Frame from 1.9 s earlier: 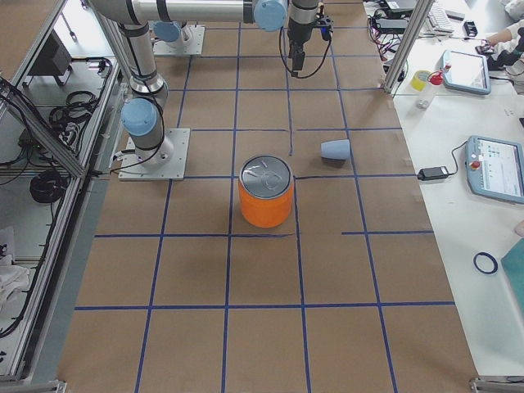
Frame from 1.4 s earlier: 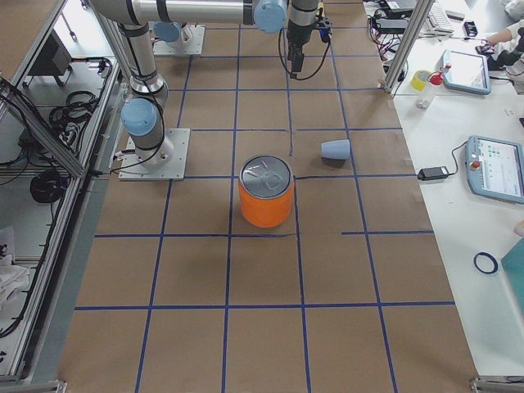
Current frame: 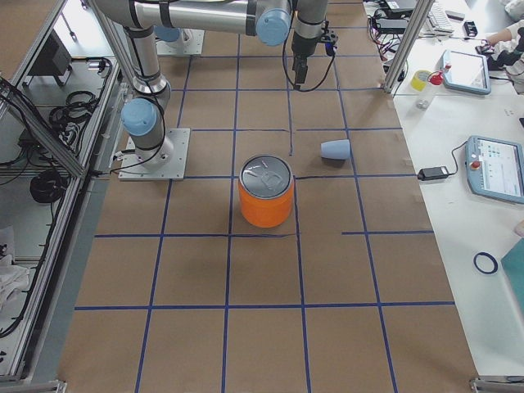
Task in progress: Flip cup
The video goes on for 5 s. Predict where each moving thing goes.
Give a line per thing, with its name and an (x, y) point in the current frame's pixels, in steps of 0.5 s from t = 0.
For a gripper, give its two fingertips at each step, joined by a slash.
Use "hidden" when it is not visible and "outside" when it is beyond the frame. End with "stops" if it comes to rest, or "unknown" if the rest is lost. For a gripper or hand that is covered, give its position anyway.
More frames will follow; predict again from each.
light blue cup: (336, 149) (336, 149) (336, 149) (336, 149) (336, 149) (336, 148) (337, 124) (331, 99) (315, 73) (307, 69) (300, 65)
robot's right gripper: (295, 72)/(296, 89) (299, 78)/(301, 95) (318, 103)/(320, 119) (329, 127)/(331, 143) (332, 139)/(334, 156) (337, 147)/(339, 163) (342, 131)/(346, 145) (327, 90)/(339, 98) (308, 75)/(323, 74) (295, 68)/(310, 63) (293, 69)/(307, 63)

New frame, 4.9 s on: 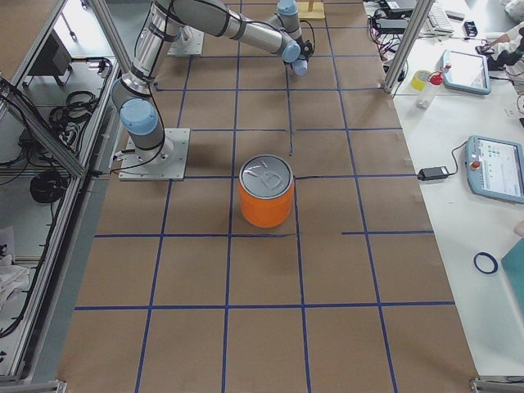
robot's left gripper: outside outside outside/(296, 2) (300, 17)/(301, 17) (297, 38)/(299, 33) (291, 52)/(295, 44) (293, 58)/(297, 49) (298, 61)/(301, 55) (301, 57)/(301, 57) (310, 48)/(310, 48) (316, 31)/(316, 32)
robot's right gripper: (293, 69)/(307, 63) (292, 69)/(308, 62) (293, 67)/(310, 61) (305, 64)/(324, 64) (317, 71)/(330, 81) (312, 68)/(317, 83) (312, 72)/(315, 88) (312, 74)/(315, 90) (312, 74)/(314, 90) (306, 73)/(309, 89) (305, 71)/(307, 87)

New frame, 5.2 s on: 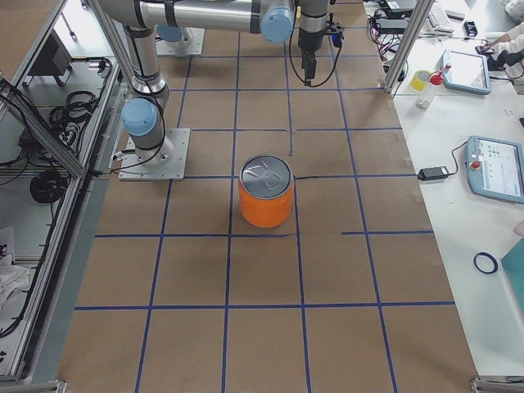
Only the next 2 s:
robot's left gripper: (315, 27)/(315, 28) (313, 30)/(312, 30) (316, 23)/(312, 31) outside/(307, 8) outside

